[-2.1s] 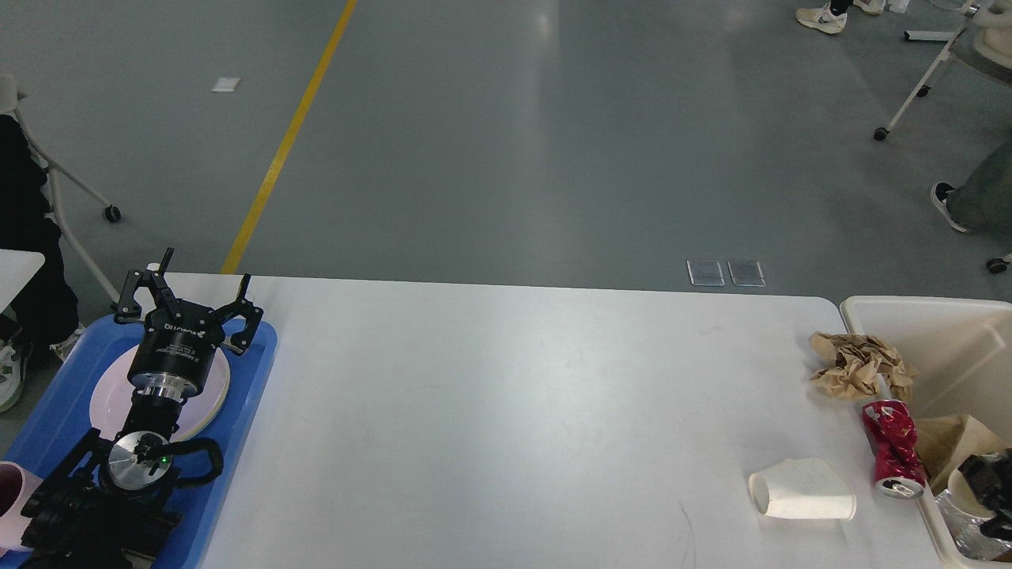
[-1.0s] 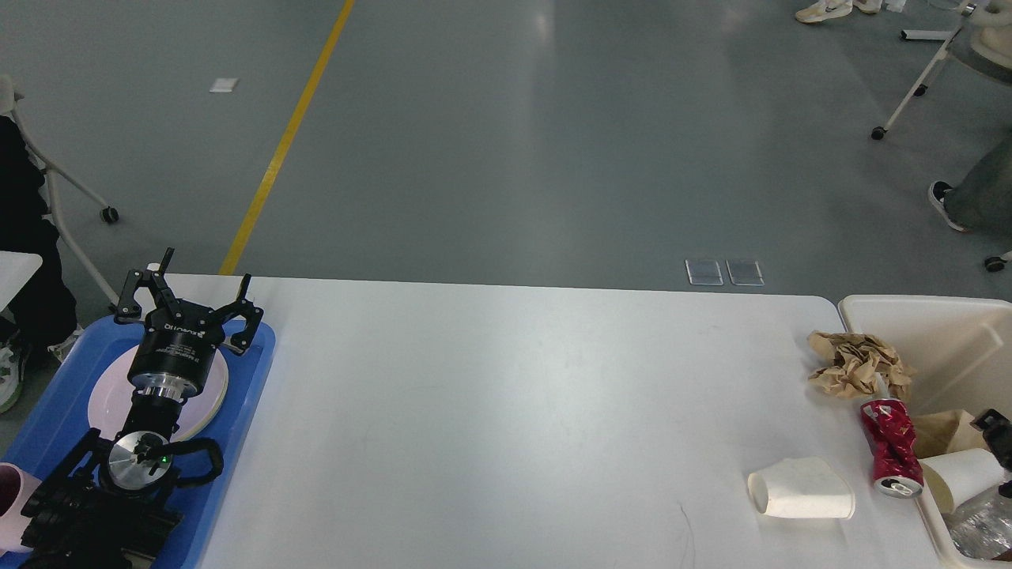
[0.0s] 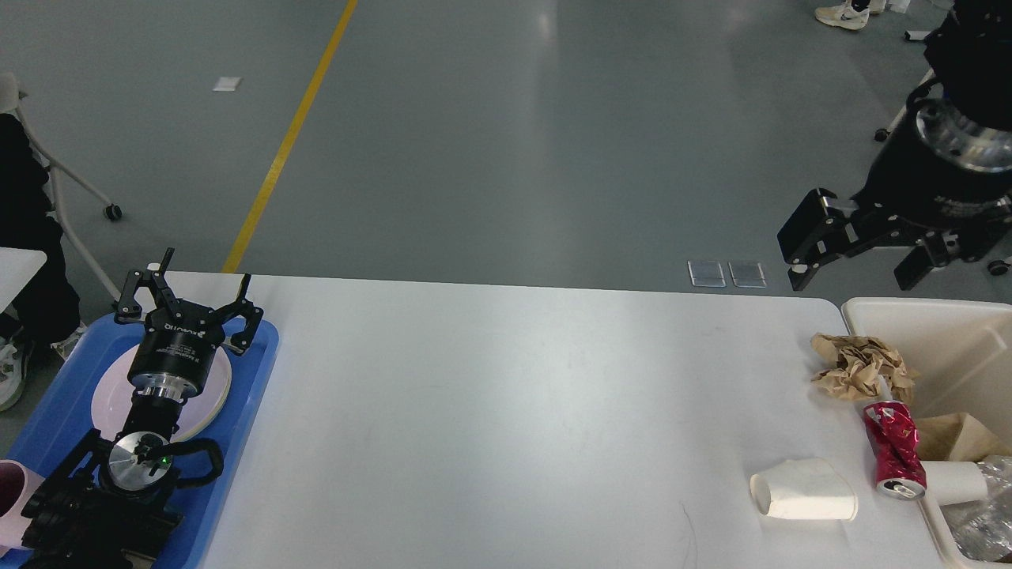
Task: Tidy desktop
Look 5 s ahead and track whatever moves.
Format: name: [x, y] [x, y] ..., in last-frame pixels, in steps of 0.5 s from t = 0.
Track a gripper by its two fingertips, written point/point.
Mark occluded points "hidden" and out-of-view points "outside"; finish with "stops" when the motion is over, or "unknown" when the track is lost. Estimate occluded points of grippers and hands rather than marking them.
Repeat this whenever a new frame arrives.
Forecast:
white paper cup: [803, 490] [803, 490] [803, 490] [803, 490] [801, 491] [799, 495] [804, 492] [832, 459] [860, 439] hidden hidden
robot's right gripper: [801, 282]/[897, 279] [849, 328]/[955, 343] [854, 394]/[921, 464] [782, 450]/[819, 520] [789, 466]/[815, 528] [795, 498]/[795, 498] [801, 505]/[801, 505] [846, 450]/[846, 450] [902, 411]/[902, 411] outside outside

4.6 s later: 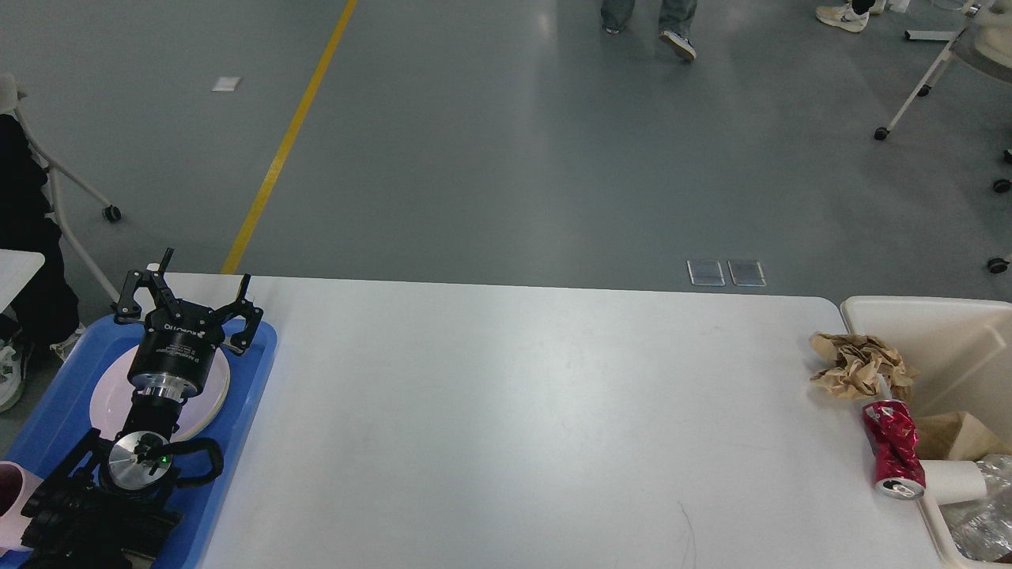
robot's right gripper: outside outside [995, 471]/outside [990, 445]/outside [934, 321]/outside [867, 290]/[970, 297] [880, 344]/[980, 364] [863, 328]/[953, 352] [878, 328]/[947, 363] [855, 333]/[913, 370] [847, 358]/[881, 380]

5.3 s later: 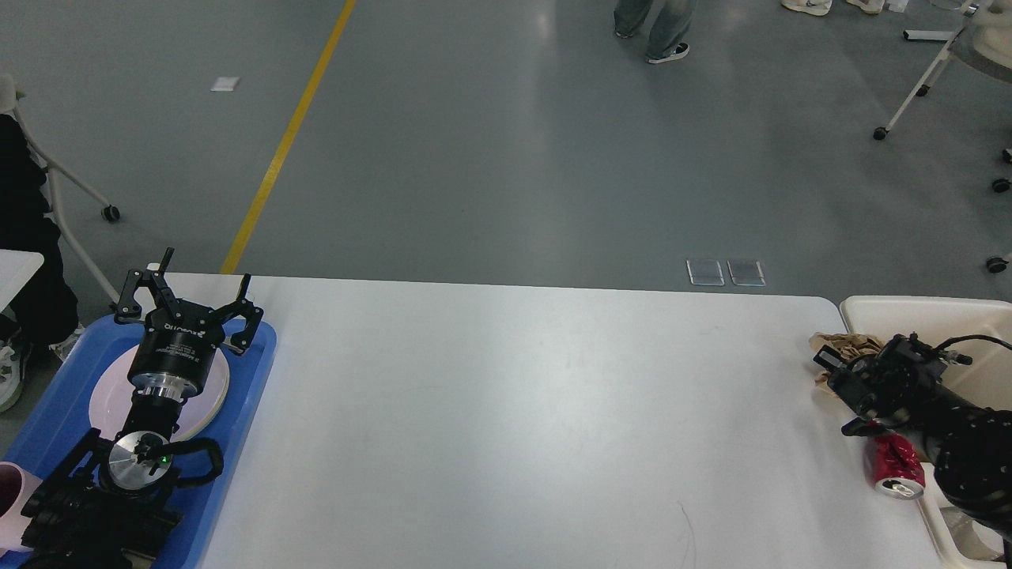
crumpled brown paper: [855, 365] [857, 360] [859, 329] [852, 337] [931, 326] hidden [995, 453] [990, 497] [981, 527] stops
robot's right gripper: [861, 379]/[861, 379] [865, 376]/[865, 376] [878, 343]/[878, 343] [892, 345]/[892, 345] [965, 338]/[965, 338] outside outside outside [985, 479]/outside [999, 402]/outside [927, 294]/[1007, 329]

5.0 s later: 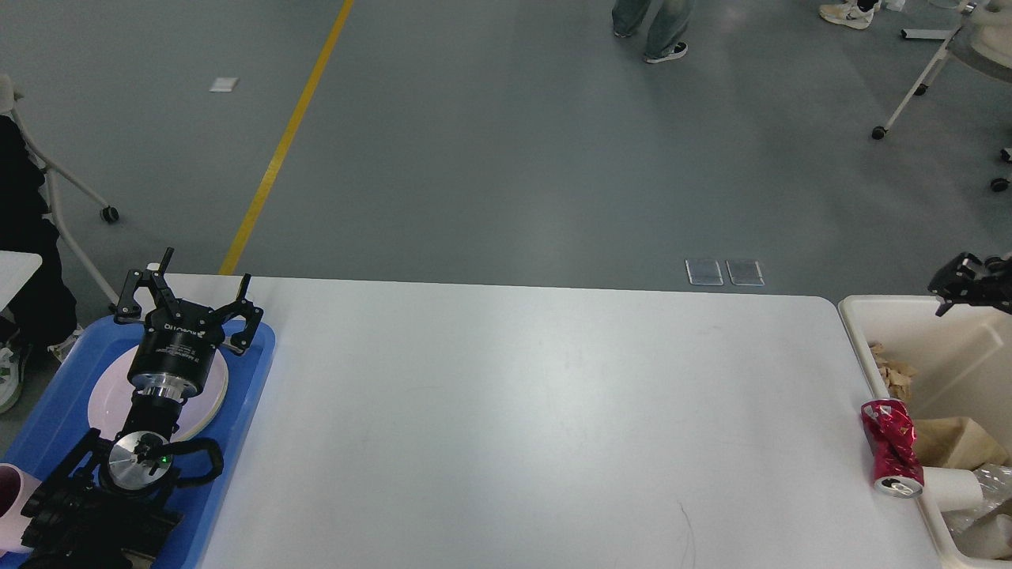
crushed red soda can: [893, 447] [893, 447] [893, 447] [893, 447] [893, 447] [893, 447] [893, 447] [893, 447] [887, 449] [900, 432] [944, 394]
robot's right gripper: [922, 292]/[1003, 326] [784, 330]/[862, 335] [782, 328]/[875, 340] [820, 327]/[911, 344] [896, 381]/[978, 404] [868, 436]/[940, 448] [862, 445]/[933, 454] [879, 456]/[919, 460] [896, 455]/[896, 455] [901, 445]/[901, 445] [935, 402]/[935, 402]

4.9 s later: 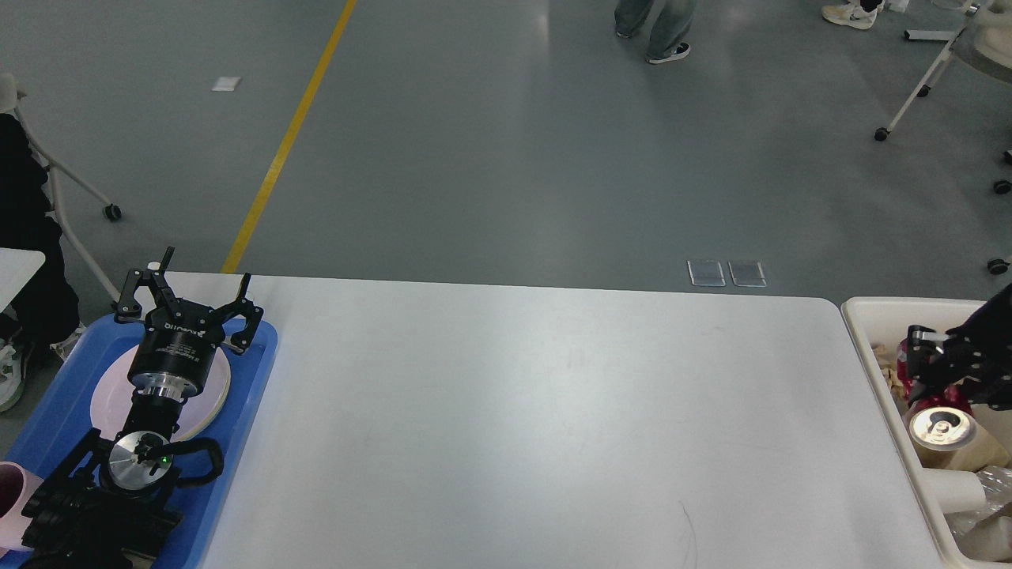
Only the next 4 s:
crushed red soda can: [933, 397] [1010, 376] hidden [998, 492] [1002, 505] [984, 541] [981, 547] [980, 547] hidden
robot's right gripper: [925, 409]/[925, 409] outside outside outside [998, 467]/outside [992, 447]/outside [910, 232]/[892, 294] [853, 229]/[801, 273] [872, 252]/[812, 287]

